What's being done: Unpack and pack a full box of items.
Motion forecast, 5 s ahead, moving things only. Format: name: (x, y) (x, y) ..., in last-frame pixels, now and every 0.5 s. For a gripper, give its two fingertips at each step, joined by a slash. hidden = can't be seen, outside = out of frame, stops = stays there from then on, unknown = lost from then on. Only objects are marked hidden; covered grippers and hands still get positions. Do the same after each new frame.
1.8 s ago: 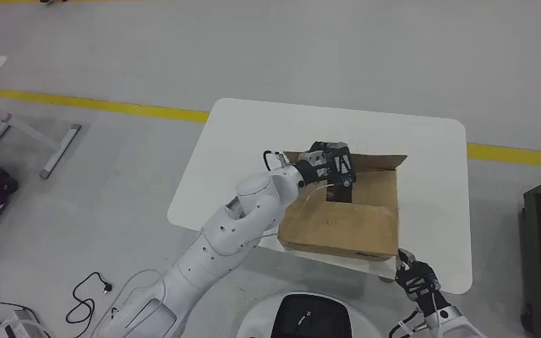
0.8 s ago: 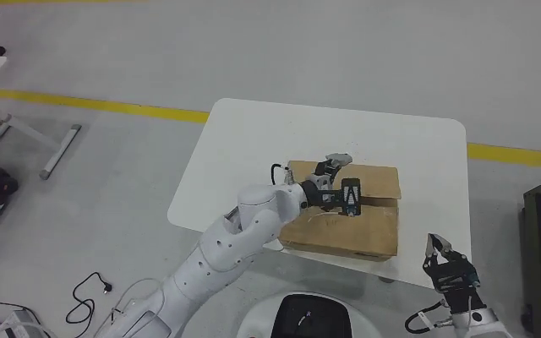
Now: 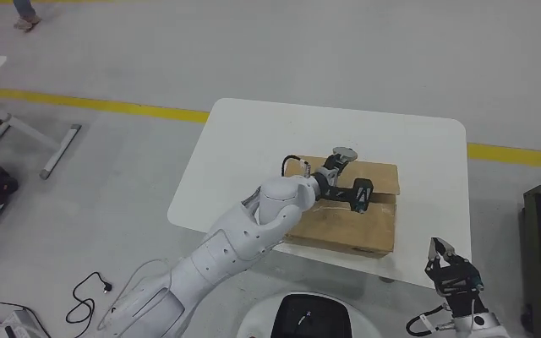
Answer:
brown cardboard box: (337, 205) (336, 199) (337, 191) (338, 189) (339, 186) stops
left gripper: (356, 155)/(342, 195) (355, 138)/(343, 178) (356, 101)/(347, 145) (353, 102)/(346, 143) (350, 103)/(345, 141) (353, 96)/(349, 136) (336, 104)/(341, 147) (310, 125)/(323, 167) (302, 128)/(319, 171) (282, 130)/(306, 169) (247, 134)/(284, 157)
right gripper: (432, 238)/(435, 237) (433, 238)/(436, 238) (434, 238)/(438, 237) (435, 236)/(439, 235) (436, 234)/(439, 233) (437, 232)/(440, 231) (432, 238)/(436, 236) (426, 244)/(430, 242) (418, 237)/(422, 234) (416, 235)/(419, 232) (408, 223)/(411, 219)

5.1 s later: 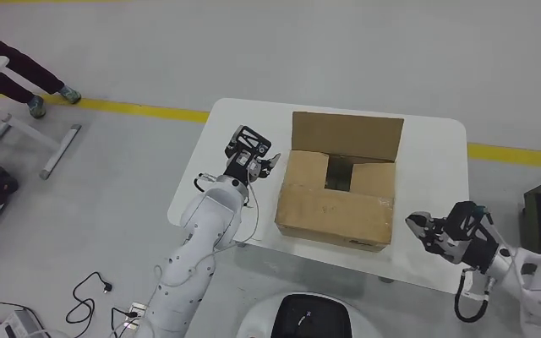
brown cardboard box: (339, 183) (339, 183) (339, 183) (339, 183) (339, 183) (339, 186) (339, 189) (340, 192) (343, 197) (341, 185) (339, 180)
right gripper: (406, 221)/(409, 216) (407, 215)/(411, 211) (413, 188)/(417, 183) (396, 193)/(399, 187) (385, 197)/(391, 188) (375, 204)/(380, 197) (371, 217)/(373, 209) (369, 232)/(371, 220) (366, 237)/(368, 229) (378, 213)/(379, 207) (382, 204)/(383, 200)

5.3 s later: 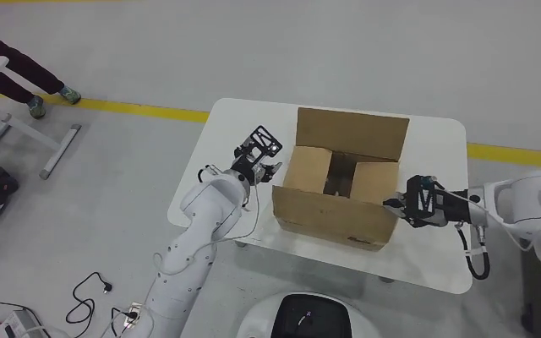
left gripper: (253, 138)/(281, 162) (276, 161)/(287, 185) (283, 168)/(291, 189) (289, 175)/(295, 193) (289, 175)/(297, 195) (284, 169)/(297, 195) (279, 164)/(298, 195) stops
right gripper: (383, 205)/(384, 202) (388, 202)/(389, 199) (398, 201)/(404, 184) (408, 201)/(419, 170) (405, 201)/(420, 168) (395, 202)/(411, 174) (385, 204)/(402, 179) (376, 205)/(385, 186) (369, 208)/(377, 187) stops

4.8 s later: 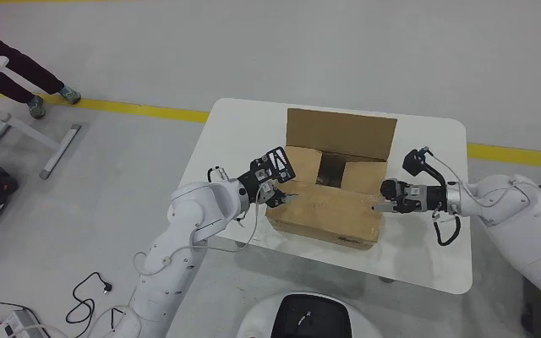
brown cardboard box: (331, 180) (331, 181) (331, 181) (333, 182) (333, 176) (334, 166) (332, 164) (328, 162) stops
left gripper: (279, 164)/(298, 195) (279, 164)/(298, 195) (279, 164)/(298, 195) (279, 164)/(298, 195) (276, 157)/(298, 189) (271, 147)/(299, 180) (271, 146)/(300, 180) (271, 144)/(300, 178) (273, 141)/(298, 170) (286, 162)/(297, 175) (292, 178)/(297, 187)
right gripper: (372, 208)/(381, 188) (366, 208)/(374, 185) (359, 212)/(366, 189) (356, 220)/(363, 195) (363, 206)/(371, 195) (371, 192)/(378, 185) (370, 189)/(375, 185) (366, 189)/(371, 185) (364, 195)/(368, 191) (365, 196)/(369, 193) (368, 198)/(370, 188)

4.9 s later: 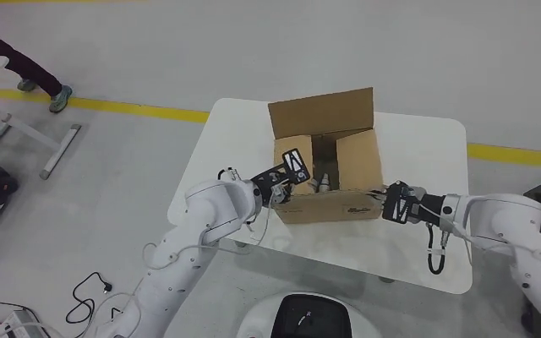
brown cardboard box: (325, 158) (328, 159) (330, 161) (330, 165) (330, 171) (330, 172) (330, 168) (330, 170) (330, 170) (320, 173) (312, 177)
clear bottle with blue label: (307, 194) (310, 195) (310, 195) (310, 195) (310, 195) (310, 195) (310, 195) (310, 195) (310, 195) (302, 195) (290, 193)
small white spray bottle: (325, 192) (325, 193) (325, 193) (325, 193) (325, 193) (325, 193) (325, 192) (325, 192) (325, 192) (319, 193) (304, 194)
left gripper: (291, 176)/(297, 185) (296, 187)/(300, 194) (301, 204)/(302, 210) (301, 215)/(301, 228) (292, 198)/(297, 225) (286, 181)/(298, 221) (284, 176)/(299, 219) (284, 173)/(301, 216) (285, 169)/(303, 213) (285, 168)/(303, 212) (284, 163)/(301, 204)
right gripper: (366, 194)/(369, 192) (376, 212)/(374, 171) (381, 202)/(391, 165) (364, 197)/(368, 186) (352, 211)/(354, 206) (347, 215)/(348, 211) (348, 196)/(350, 191) (395, 165)/(399, 160) (393, 172)/(397, 166) (375, 181)/(378, 176) (361, 188)/(365, 183)

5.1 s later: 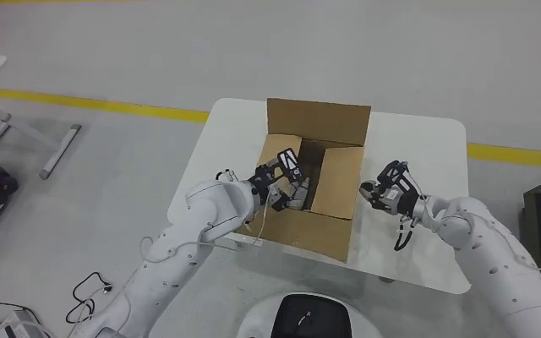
brown cardboard box: (310, 177) (310, 177) (310, 177) (310, 177) (310, 177) (313, 181) (330, 192) (342, 201) (338, 200) (329, 201) (315, 203)
clear bottle with blue label: (287, 193) (287, 193) (287, 193) hidden hidden hidden hidden (323, 208) (317, 205) (307, 200) (293, 194)
small white spray bottle: (301, 194) (308, 196) (305, 195) (305, 195) (305, 195) (304, 198) (323, 209) (336, 217) (331, 215) (319, 212) (302, 209)
left gripper: (283, 161)/(300, 202) (287, 164)/(309, 195) (285, 165)/(312, 196) (280, 157)/(311, 182) (275, 155)/(309, 182) (275, 163)/(296, 178) (290, 172)/(300, 181) (301, 179)/(302, 183) (299, 177)/(299, 181) (291, 174)/(292, 178) (280, 170)/(281, 174)
right gripper: (359, 189)/(363, 184) (375, 172)/(379, 167) (381, 163)/(385, 158) (399, 160)/(404, 155) (399, 161)/(404, 156) (402, 161)/(407, 156) (407, 162)/(413, 158) (410, 164)/(415, 160) (404, 163)/(409, 159) stops

